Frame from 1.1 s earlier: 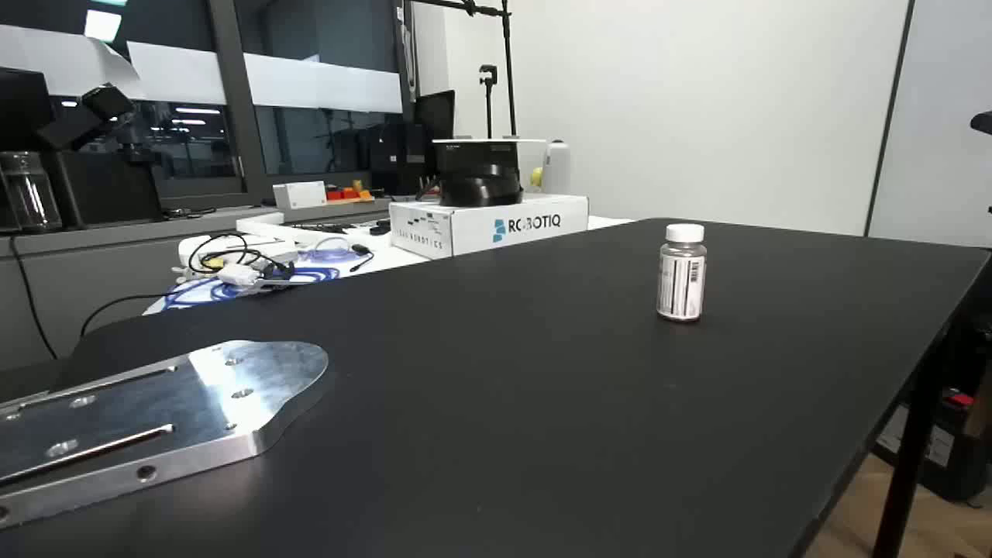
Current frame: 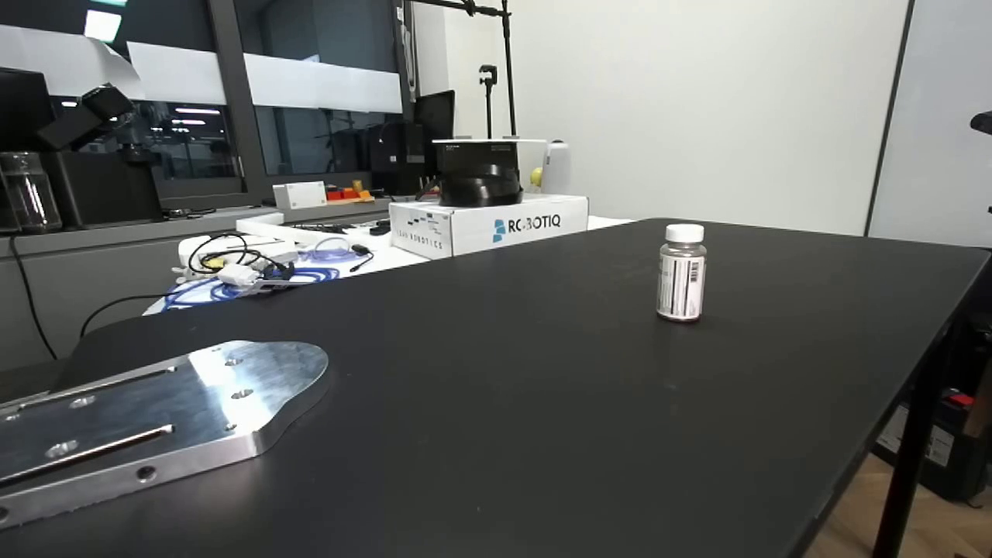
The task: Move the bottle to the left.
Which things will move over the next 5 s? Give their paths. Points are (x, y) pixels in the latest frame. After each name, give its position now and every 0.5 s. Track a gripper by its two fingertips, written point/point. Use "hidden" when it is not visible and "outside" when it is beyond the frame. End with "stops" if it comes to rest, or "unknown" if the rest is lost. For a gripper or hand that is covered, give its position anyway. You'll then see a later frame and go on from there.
white-capped pill bottle: (682, 274) (682, 274) (682, 274) (682, 274) (682, 274) (682, 274) (682, 274) (682, 274) (677, 274) (637, 222) (596, 170)
gripper: outside outside (738, 88)/(745, 77) (714, 150)/(720, 153) (711, 146)/(716, 149) (701, 168)/(700, 176) (696, 208)/(694, 223) (699, 244)/(698, 264) (687, 274)/(688, 292) (656, 271)/(656, 286) (607, 186)/(604, 193)

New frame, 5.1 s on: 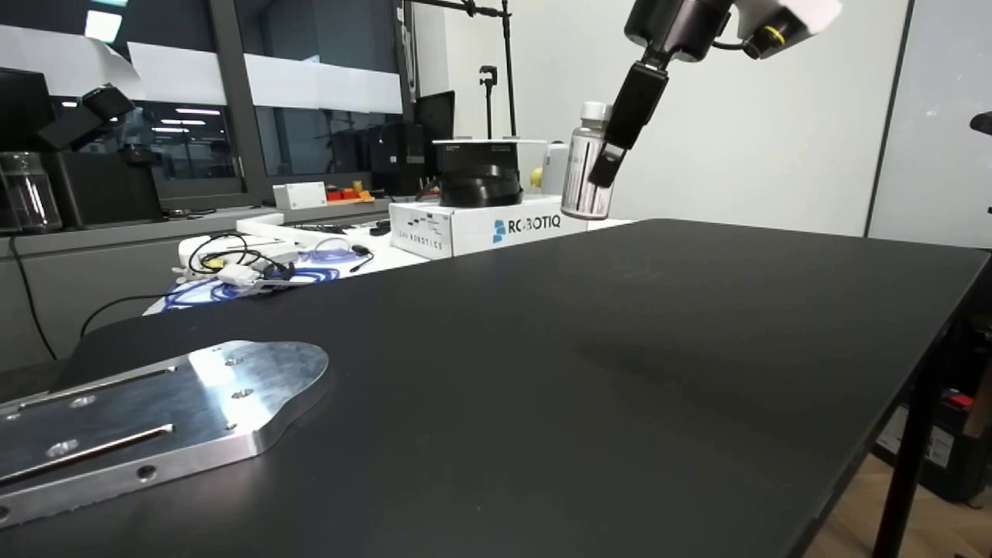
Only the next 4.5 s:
white-capped pill bottle: (591, 163) (596, 175) (563, 167) (468, 160) (347, 192) (267, 261) (242, 299) (233, 304) stops
gripper: (604, 177)/(601, 184) (608, 188)/(605, 196) (591, 183)/(586, 189) (482, 160)/(469, 165) (366, 207)/(347, 214) (290, 267)/(268, 284) (265, 301)/(244, 323) (258, 306)/(237, 329) (237, 273)/(193, 309) (186, 204)/(126, 233)

